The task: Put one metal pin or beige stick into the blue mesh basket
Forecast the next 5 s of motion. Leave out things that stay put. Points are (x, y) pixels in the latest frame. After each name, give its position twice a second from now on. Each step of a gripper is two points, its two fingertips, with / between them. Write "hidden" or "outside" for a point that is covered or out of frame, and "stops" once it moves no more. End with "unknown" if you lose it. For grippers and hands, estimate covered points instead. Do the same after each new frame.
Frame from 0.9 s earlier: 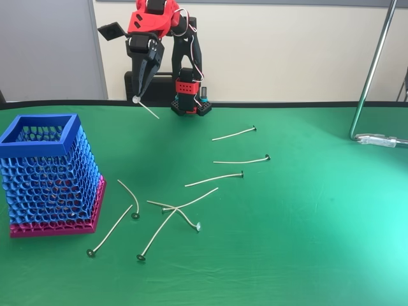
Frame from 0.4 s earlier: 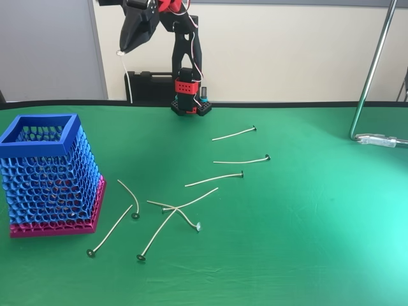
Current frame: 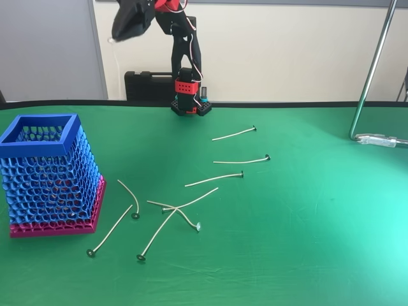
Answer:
beige stick with metal base: (117, 69) (82, 48) (58, 52) (46, 70) (41, 112) (46, 121) (41, 115) hidden hidden hidden hidden
black robot gripper: (113, 38)/(115, 41) (84, 12)/(84, 15) (64, 15)/(64, 18) (50, 34)/(50, 38) (37, 77)/(38, 84) (33, 75)/(38, 95) (25, 61)/(33, 88) (21, 72)/(36, 96) (53, 80)/(67, 99) (109, 87)/(117, 98) (165, 94)/(167, 98)

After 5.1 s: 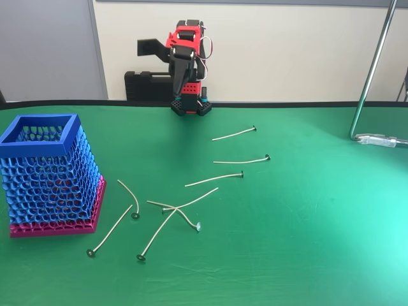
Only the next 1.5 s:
black robot gripper: (176, 95)/(177, 98) (186, 109)/(186, 112) (188, 119)/(188, 120) (189, 125)/(189, 127)

